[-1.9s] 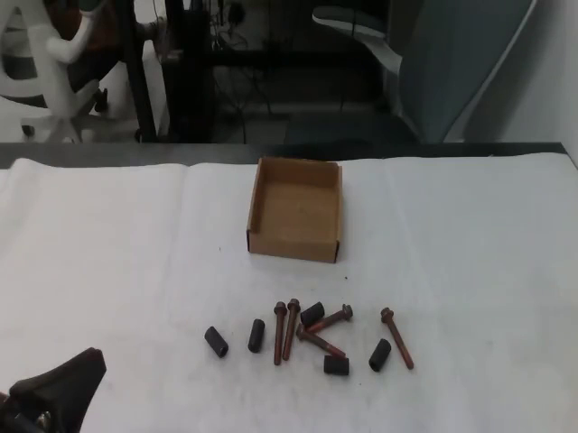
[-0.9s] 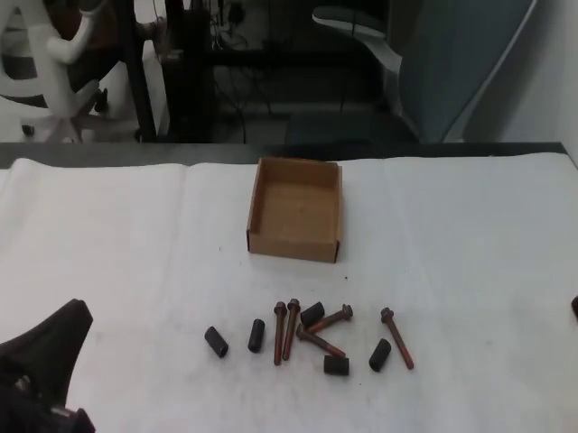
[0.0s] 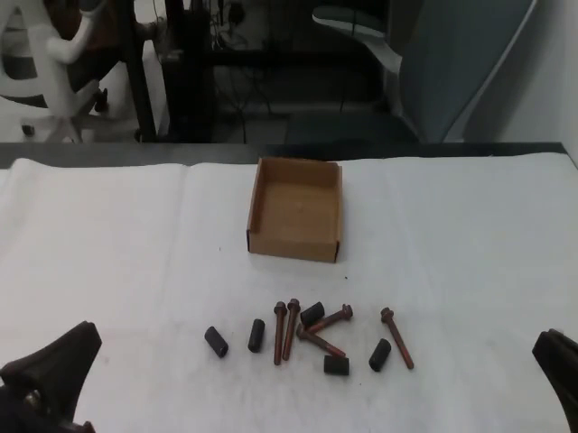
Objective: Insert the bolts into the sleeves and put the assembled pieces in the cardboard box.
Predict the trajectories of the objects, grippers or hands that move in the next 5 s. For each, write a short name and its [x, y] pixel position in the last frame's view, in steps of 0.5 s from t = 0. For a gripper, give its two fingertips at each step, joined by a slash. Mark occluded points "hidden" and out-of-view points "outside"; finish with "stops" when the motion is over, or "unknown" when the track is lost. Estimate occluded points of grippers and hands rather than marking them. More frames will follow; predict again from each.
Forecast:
black sleeve: [216, 342] [216, 342] [216, 342] [216, 342] [216, 342] [216, 342] [216, 343] [213, 341] [210, 337] [287, 150] [349, 254]
rusty bolt: [397, 337] [397, 337] [397, 337] [397, 337] [397, 337] [398, 337] [401, 337] [404, 337] [406, 277] [412, 123] [395, 80]
left gripper: [86, 323]/[98, 335] [88, 327]/[101, 338] [111, 323]/[133, 331] [143, 311]/[176, 316] [176, 321]/[225, 318] [167, 332]/[240, 315] [174, 351]/[238, 332] [184, 355]/[229, 342] [206, 282]/[229, 286] [278, 137]/[296, 150] [349, 244]/[364, 262]
right gripper: [535, 347]/[547, 332] [534, 350]/[547, 334] [511, 344]/[530, 331] [478, 322]/[494, 303] [429, 307]/[433, 270] [386, 323]/[412, 324] [392, 332]/[414, 329] [397, 337]/[415, 332] [399, 276]/[414, 269] [406, 116]/[415, 106] [387, 82]/[397, 63]

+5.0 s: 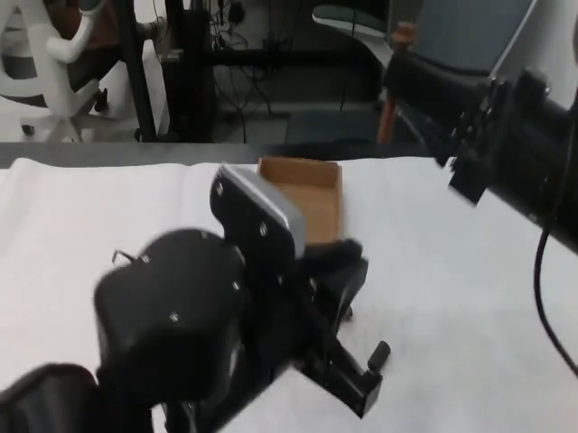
black sleeve: [349, 254] [349, 233] [353, 226] [349, 220] [341, 196] [319, 185] [303, 193] [287, 200] [276, 206] hidden hidden
rusty bolt: [395, 80] [374, 117] [366, 138] [350, 152] [344, 159] [318, 191] [303, 197] [287, 202] [276, 207] hidden hidden
black sleeve: [378, 357] [378, 357] [378, 357] [378, 357] [378, 357] [378, 357] [379, 358] [379, 359] [383, 369] [412, 338] [441, 290]
black sleeve: hidden [337, 365] [337, 365] [337, 365] [337, 365] [337, 365] [337, 365] [337, 365] [338, 371] [340, 377] [340, 377]
left gripper: [349, 244]/[364, 262] [347, 223]/[363, 237] [350, 217]/[367, 233] [345, 210]/[363, 224] [337, 184]/[355, 196] [313, 170]/[331, 181] [301, 163]/[319, 174] [289, 156]/[306, 168] [281, 140]/[304, 159] [311, 250]/[340, 248] [333, 336]/[359, 315]
right gripper: [387, 82]/[397, 63] [366, 119]/[372, 101] [357, 137]/[365, 119] [340, 151]/[349, 129] [340, 155]/[354, 134] [342, 180]/[372, 159] [352, 244]/[380, 232] [362, 307]/[389, 305] [373, 356]/[397, 359] [404, 323]/[425, 323] [433, 274]/[454, 274]

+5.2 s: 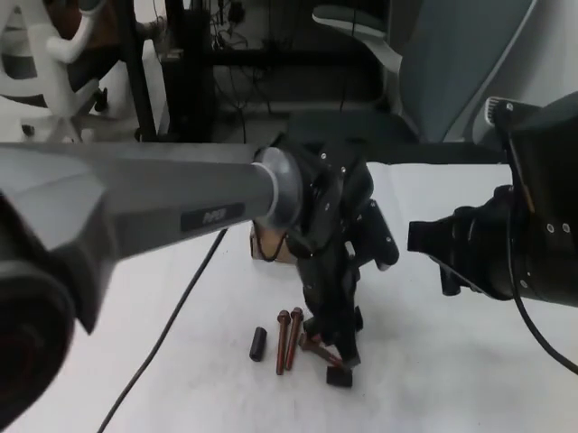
black sleeve: [450, 277] [443, 275] [446, 264] [473, 257] [425, 336] [381, 327] [337, 318] [315, 310] [323, 299] [324, 283] [318, 279]
rusty bolt: [333, 330] [334, 331] [332, 317] [317, 248] [296, 216] [299, 224] [302, 232] [299, 220] [289, 200] [286, 207] [291, 216]
left gripper: [333, 339]/[358, 318] [336, 337]/[352, 320] [336, 317]/[343, 305] [314, 230]/[328, 226] [287, 169]/[308, 185] [289, 178]/[311, 194] [290, 186]/[313, 202] [284, 174]/[308, 190] [271, 149]/[296, 165] [268, 153]/[293, 172] [273, 161]/[297, 181]
right gripper: [441, 261]/[462, 261] [434, 258]/[456, 258] [436, 250]/[455, 244] [462, 245]/[473, 217] [412, 315]/[430, 296] [366, 313]/[383, 291] [321, 311]/[337, 286] [295, 307]/[311, 279] [301, 293]/[319, 264] [304, 276]/[323, 247] [298, 268]/[317, 240]

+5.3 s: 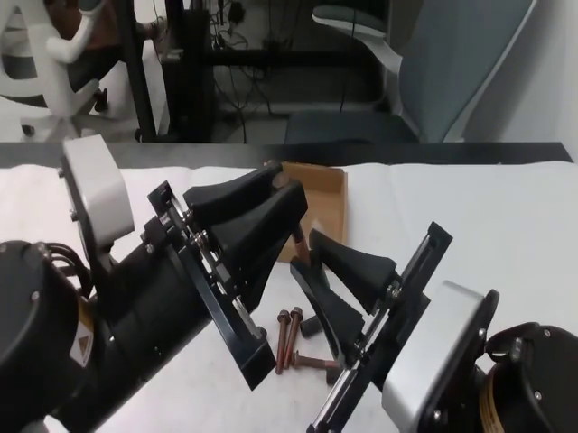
black sleeve: [314, 276] [311, 274] [309, 272] [318, 249] [344, 196] [359, 168] hidden hidden [312, 231] hidden hidden
rusty bolt: [294, 222] [298, 238] [302, 255] [316, 245] [344, 196] [341, 187] [317, 214] [315, 224] [313, 232] hidden hidden
black sleeve: [258, 344] hidden hidden hidden hidden [258, 344] hidden hidden [232, 345] [143, 305] [140, 286]
left gripper: [275, 166]/[300, 187] [277, 178]/[303, 205] [279, 190]/[307, 224] [273, 215]/[302, 249] [257, 259]/[286, 285] [245, 308]/[276, 321] [239, 341]/[272, 342] [236, 341]/[263, 344] [224, 341]/[245, 346] [134, 292]/[156, 299] [130, 275]/[152, 281]
right gripper: [294, 263]/[313, 235] [293, 263]/[311, 234] [292, 263]/[309, 233] [304, 243]/[321, 216] [337, 194]/[353, 177] [334, 181]/[351, 172] [315, 216]/[336, 208] [335, 256]/[362, 244] [337, 300]/[370, 284] [309, 357]/[327, 340] [309, 360]/[315, 337]

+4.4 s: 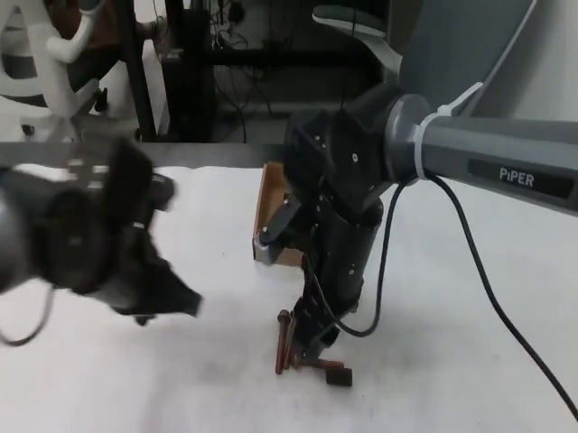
black sleeve: [145, 310] [132, 284] [171, 292] [210, 300] [242, 295] [266, 271] [290, 247] [291, 243] [291, 243] [289, 246] [287, 214]
rusty bolt: [317, 363] [317, 363] [300, 322] [284, 281] [277, 247] [285, 223] [293, 199] [293, 200] [291, 215] [288, 229] [287, 203]
left gripper: [137, 296]/[159, 304] [122, 274]/[144, 280] [164, 279]/[184, 288] [207, 285]/[224, 296] [241, 279]/[257, 291] [262, 257]/[279, 269] [283, 235]/[301, 246] [282, 230]/[302, 242] [283, 230]/[303, 242] [279, 234]/[300, 247] [278, 201]/[300, 212]
right gripper: [308, 354]/[329, 339] [312, 369]/[319, 345] [293, 325]/[302, 304] [273, 280]/[285, 262] [265, 244]/[277, 228] [274, 221]/[281, 205] [284, 198]/[286, 182] [284, 199]/[287, 182] [281, 211]/[284, 193] [278, 223]/[281, 205] [305, 257]/[316, 228]

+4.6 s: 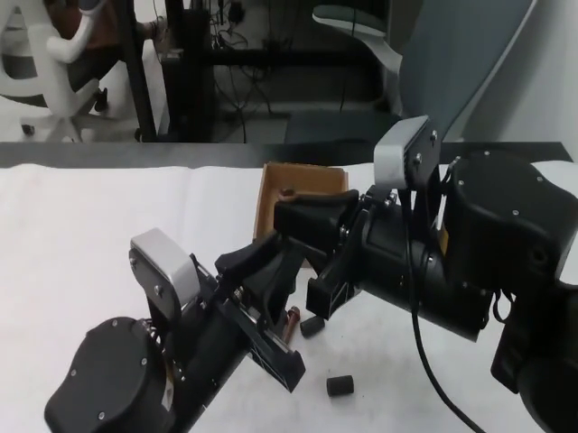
black sleeve: [288, 247] [287, 206] [286, 165] [286, 163] [296, 188] [303, 202] stops
rusty bolt: [287, 231] [287, 196] [286, 162] [286, 165] [296, 190] [303, 206] stops
black sleeve: [340, 386] [340, 386] [340, 386] [340, 386] hidden hidden hidden hidden [427, 357] [432, 370] [437, 382]
left gripper: [278, 235]/[300, 248] [278, 193]/[300, 203] [277, 151]/[299, 159] [277, 152]/[298, 156] [264, 119]/[291, 129] [248, 143]/[277, 148] [238, 236]/[265, 227] [252, 291]/[279, 290] [261, 314]/[291, 326] [251, 313]/[282, 323] [242, 312]/[273, 320]
right gripper: [277, 226]/[280, 207] [312, 265]/[325, 234] [347, 305]/[371, 260] [359, 373]/[379, 309] [352, 396]/[360, 339] [346, 407]/[346, 365] [350, 383]/[352, 360] [384, 356]/[383, 336] [420, 364]/[416, 345] [425, 377]/[422, 358] [431, 391]/[427, 372]

